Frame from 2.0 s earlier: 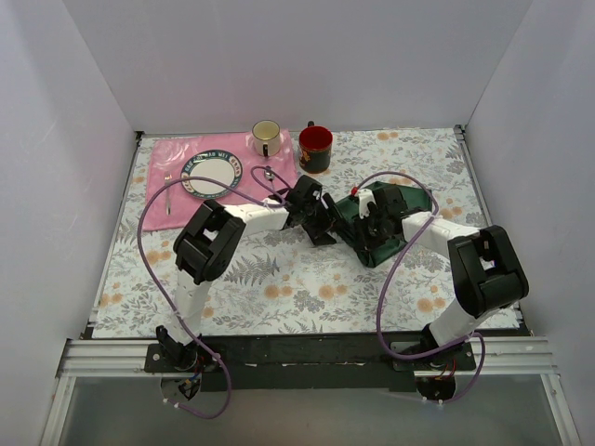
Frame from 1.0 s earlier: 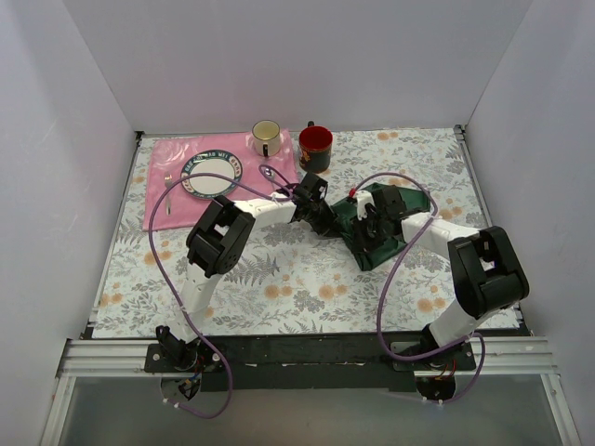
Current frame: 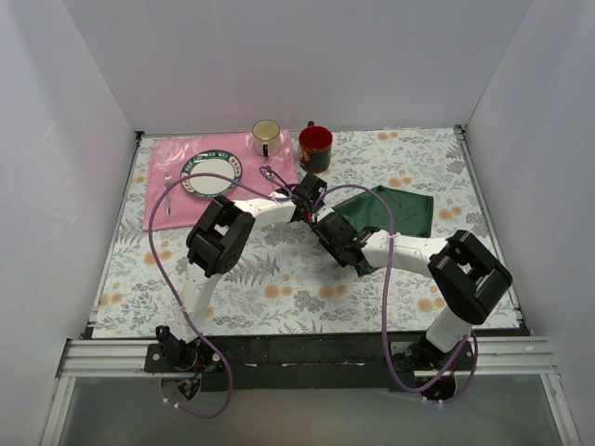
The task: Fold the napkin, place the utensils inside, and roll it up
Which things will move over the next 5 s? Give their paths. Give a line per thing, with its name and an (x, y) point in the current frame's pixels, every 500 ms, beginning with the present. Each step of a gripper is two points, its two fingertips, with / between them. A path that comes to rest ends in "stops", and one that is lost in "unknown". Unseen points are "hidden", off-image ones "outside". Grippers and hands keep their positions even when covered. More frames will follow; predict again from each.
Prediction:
dark green napkin: (383, 224) (382, 224) (379, 222) (373, 221) (369, 224) (374, 223) (376, 223) (377, 224) (376, 225) (378, 234) (378, 234)
robot's left gripper: (344, 238)/(346, 236) (344, 239)/(346, 237) (339, 239)/(344, 234) (321, 239)/(335, 229) (306, 227)/(324, 217) (313, 239)/(335, 229) (324, 237)/(343, 220) (329, 231)/(341, 220) (332, 231)/(334, 229) (330, 234)/(334, 231) (325, 243)/(340, 233)
robot's right gripper: (346, 253)/(357, 244) (351, 249)/(354, 247) (351, 246)/(351, 246) (346, 244)/(346, 244) (344, 244)/(344, 244) (345, 244)/(345, 244) (347, 245)/(347, 245) (349, 245)/(349, 245) (347, 246)/(347, 246) (341, 249)/(341, 249) (339, 250)/(339, 250)

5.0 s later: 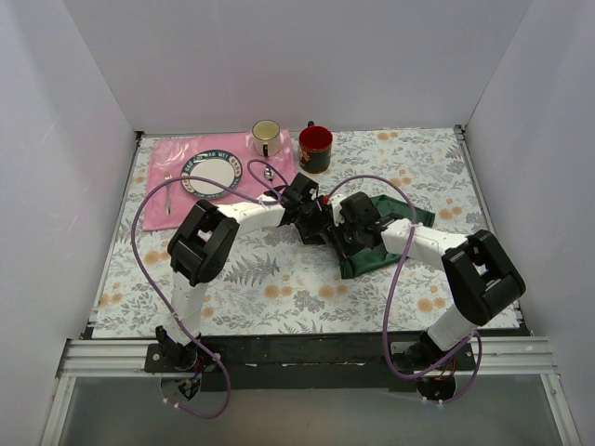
robot's left gripper: (325, 243)/(340, 233) (336, 244)/(341, 241) (339, 243)/(341, 241) (337, 246)/(339, 244) (336, 246)/(338, 244) (334, 246)/(336, 244) (335, 245)/(338, 243) (334, 242)/(341, 236) (320, 228)/(337, 218) (304, 221)/(322, 212) (314, 223)/(331, 213)
robot's right gripper: (339, 250)/(339, 250) (340, 250)/(341, 250) (337, 256)/(349, 251) (337, 254)/(348, 248) (333, 252)/(347, 244) (330, 248)/(343, 240) (333, 249)/(345, 242) (343, 240)/(343, 240) (342, 235)/(342, 235) (339, 234)/(339, 234) (344, 238)/(344, 238)

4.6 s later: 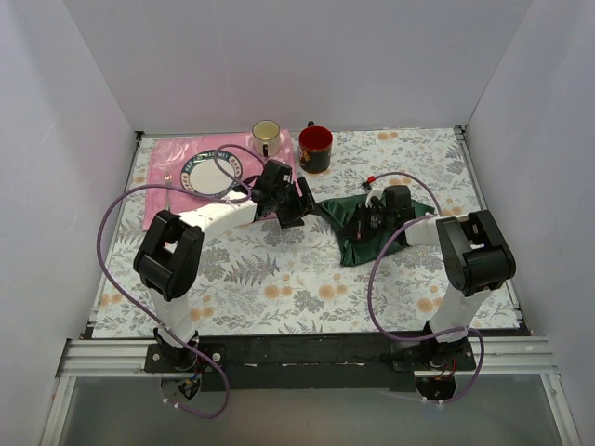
robot's left gripper: (304, 223)/(322, 213) (314, 222)/(331, 212) (327, 210)/(330, 208) (335, 206)/(340, 204) (347, 210)/(350, 207) (347, 211)/(357, 206) (355, 217)/(357, 216) (355, 224)/(357, 223) stops
robot's right gripper: (340, 235)/(340, 235) (344, 238)/(344, 238) (345, 237)/(345, 237) (348, 237)/(348, 237) (355, 237)/(355, 237) (358, 237)/(358, 237) (358, 237)/(358, 237) (360, 236)/(366, 236) (363, 234)/(375, 231) (368, 249)/(376, 246) (376, 251)/(376, 251)

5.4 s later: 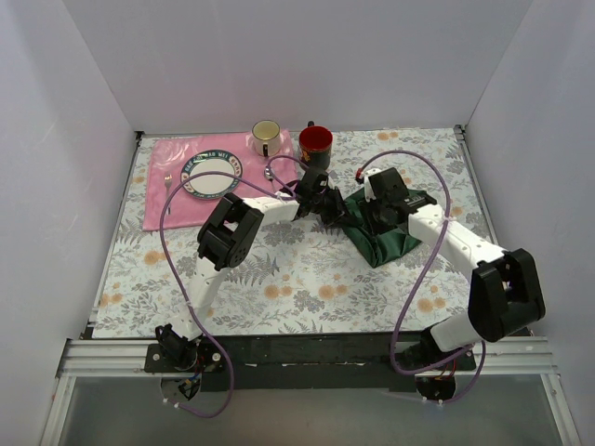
dark green napkin: (384, 222) (382, 221) (381, 220) (380, 219) (377, 216) (372, 221) (372, 229) stops
robot's left gripper: (354, 224)/(355, 224) (354, 225)/(355, 224) (354, 225)/(355, 224) (353, 224)/(354, 223) (345, 217)/(352, 212) (316, 208)/(331, 197) (330, 242)/(347, 229) (336, 233)/(339, 230) (336, 234)/(338, 232) (333, 239)/(335, 237) (332, 240)/(335, 238)
robot's right gripper: (369, 230)/(381, 225) (354, 240)/(359, 237) (353, 244)/(361, 239) (354, 244)/(360, 240) (357, 239)/(357, 239) (348, 239)/(348, 239) (345, 246)/(345, 246) (345, 248)/(345, 248) (345, 249)/(354, 246) (334, 255)/(347, 244) (341, 257)/(347, 251)

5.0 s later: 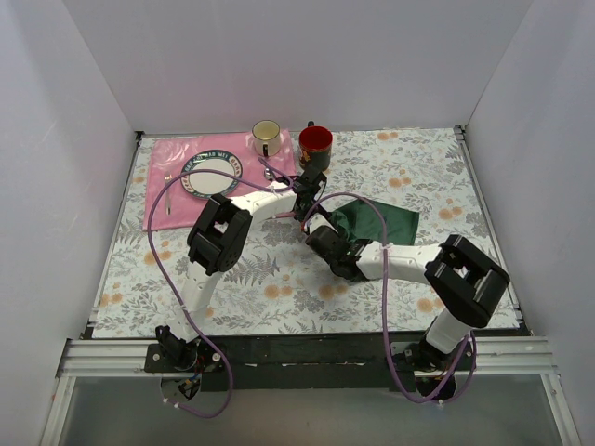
robot's left gripper: (332, 240)/(335, 238) (330, 241)/(334, 238) (313, 235)/(330, 222) (335, 223)/(342, 218) (344, 225)/(348, 222) (345, 228)/(348, 227) stops
robot's right gripper: (341, 256)/(347, 251) (345, 256)/(345, 256) (347, 257)/(347, 257) (348, 254)/(348, 254) (349, 255)/(349, 255) (353, 254)/(360, 255) (361, 264)/(369, 263) (357, 259)/(366, 257) (373, 265)/(376, 265) (341, 250)/(355, 241) (341, 253)/(351, 246)

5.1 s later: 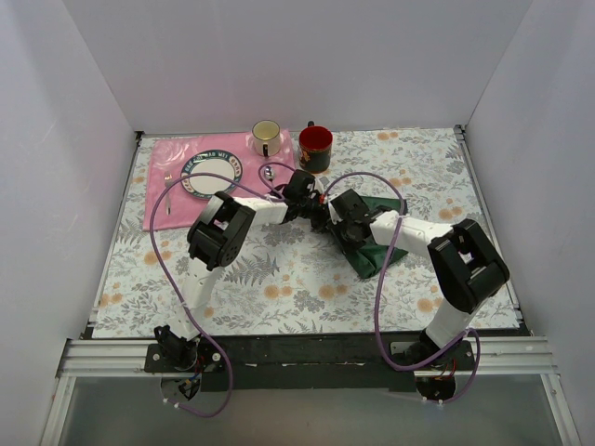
dark green napkin: (366, 231) (357, 233) (351, 235) (353, 237) (352, 237) (351, 236) (349, 235) (349, 232) (349, 232) (348, 242) (351, 246)
robot's left gripper: (345, 232)/(347, 230) (326, 215)/(337, 209) (308, 228)/(326, 217) (318, 238)/(331, 229) (323, 237)/(326, 234) (323, 238)/(326, 235) (322, 240)/(325, 238) (322, 240)/(325, 238) (317, 236)/(330, 230) (299, 233)/(320, 225) (305, 253)/(326, 238)
robot's right gripper: (344, 250)/(347, 248) (338, 246)/(338, 246) (331, 249)/(331, 249) (330, 252)/(330, 252) (333, 252)/(338, 251) (329, 259)/(344, 248) (333, 263)/(343, 250) (340, 256)/(340, 255) (335, 255)/(336, 254) (335, 262)/(336, 261) (334, 267)/(335, 267)

